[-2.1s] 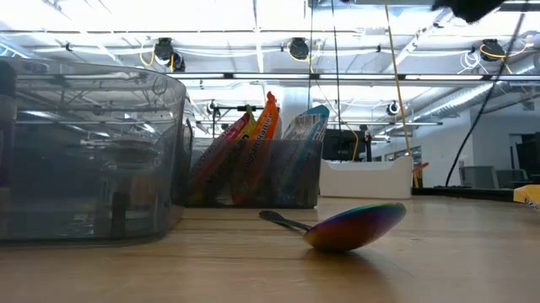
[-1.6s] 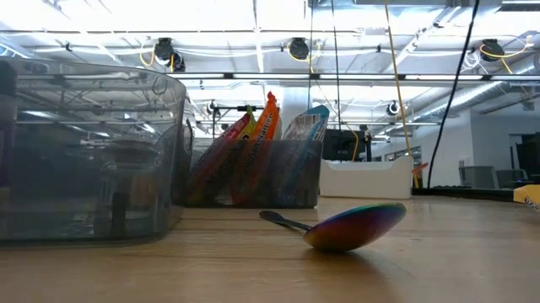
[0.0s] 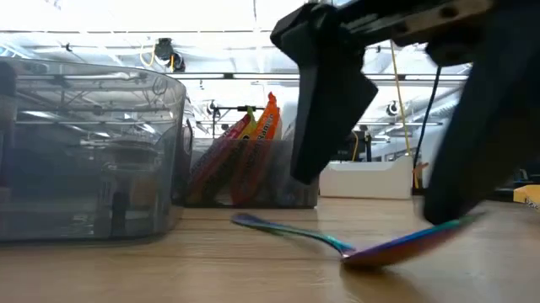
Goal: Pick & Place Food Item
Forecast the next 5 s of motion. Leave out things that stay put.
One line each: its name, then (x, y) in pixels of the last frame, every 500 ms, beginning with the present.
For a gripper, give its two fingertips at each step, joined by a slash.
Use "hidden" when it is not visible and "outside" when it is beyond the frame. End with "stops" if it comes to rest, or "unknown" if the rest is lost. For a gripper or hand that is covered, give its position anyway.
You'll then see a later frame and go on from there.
iridescent metal spoon: (371, 244) (395, 252) (364, 215) (335, 206) (356, 210) (390, 206) (399, 202) (392, 202) (387, 201) (383, 200) (379, 200)
robot's left gripper: outside outside outside outside outside (231, 46)/(243, 8) (284, 102)/(306, 70) (268, 130)/(292, 106) (271, 134)/(294, 112) (271, 133)/(294, 111) (278, 152)/(303, 128)
robot's right gripper: (407, 194)/(306, 169) (469, 213)/(338, 182) (422, 244)/(357, 211) (391, 239)/(346, 211) (445, 285)/(400, 245) (458, 248)/(423, 218) (448, 238)/(416, 215) (437, 236)/(402, 212) (433, 234)/(397, 210) (429, 232)/(393, 209) (421, 230)/(386, 207)

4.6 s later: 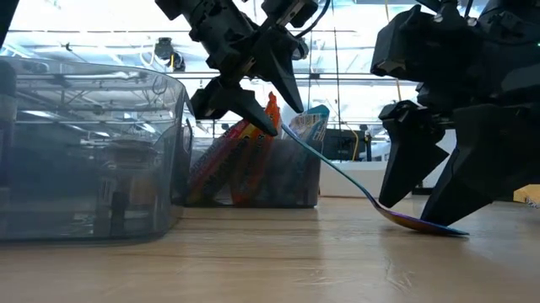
iridescent metal spoon: (382, 200) (379, 200) (377, 200) (382, 195) (362, 145) hidden hidden hidden hidden hidden hidden
robot's left gripper: (271, 133)/(294, 111) (279, 152)/(304, 129) (283, 148)/(301, 131) (303, 129)/(305, 127) (296, 94)/(297, 93) (266, 2)/(267, 1) outside outside outside stops
robot's right gripper: (428, 231)/(392, 208) (421, 230)/(386, 207) (421, 229)/(385, 206) (421, 228)/(385, 206) (408, 128)/(376, 137) (347, 19)/(349, 52) outside/(337, 22) outside/(335, 13) outside outside outside

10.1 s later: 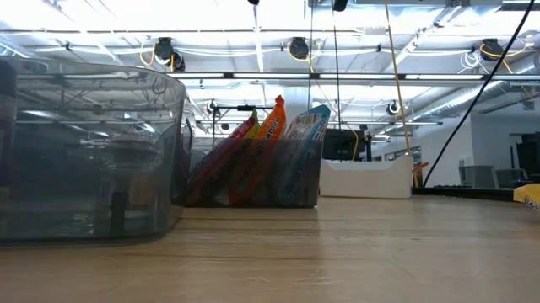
iridescent metal spoon: hidden hidden (334, 2) (334, 58) (333, 114) (350, 135) (360, 157) (366, 165) hidden hidden hidden
robot's right gripper: outside outside outside (330, 45)/(330, 45) (341, 122)/(341, 122) (358, 142)/(358, 142) (372, 164)/(372, 164) (382, 179)/(382, 179) (368, 172)/(373, 174) (378, 136)/(383, 137) (412, 143)/(413, 143)

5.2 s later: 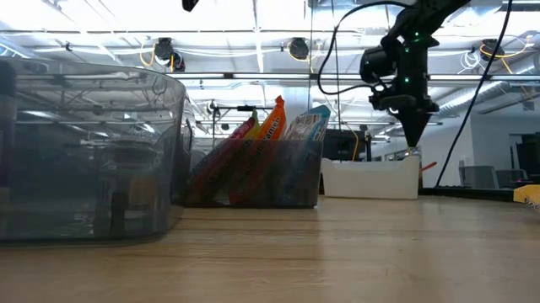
robot's right gripper: (415, 144)/(415, 144) (428, 143)/(429, 143) (416, 146)/(430, 146) (409, 159)/(424, 159) (415, 167)/(423, 166) (415, 168)/(416, 168) (411, 168)/(412, 168) (400, 155)/(410, 155) (377, 99)/(390, 105) outside outside

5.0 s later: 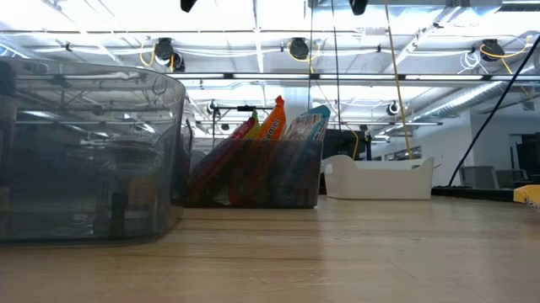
robot's right gripper: outside outside outside outside outside outside outside outside outside/(468, 9) outside outside

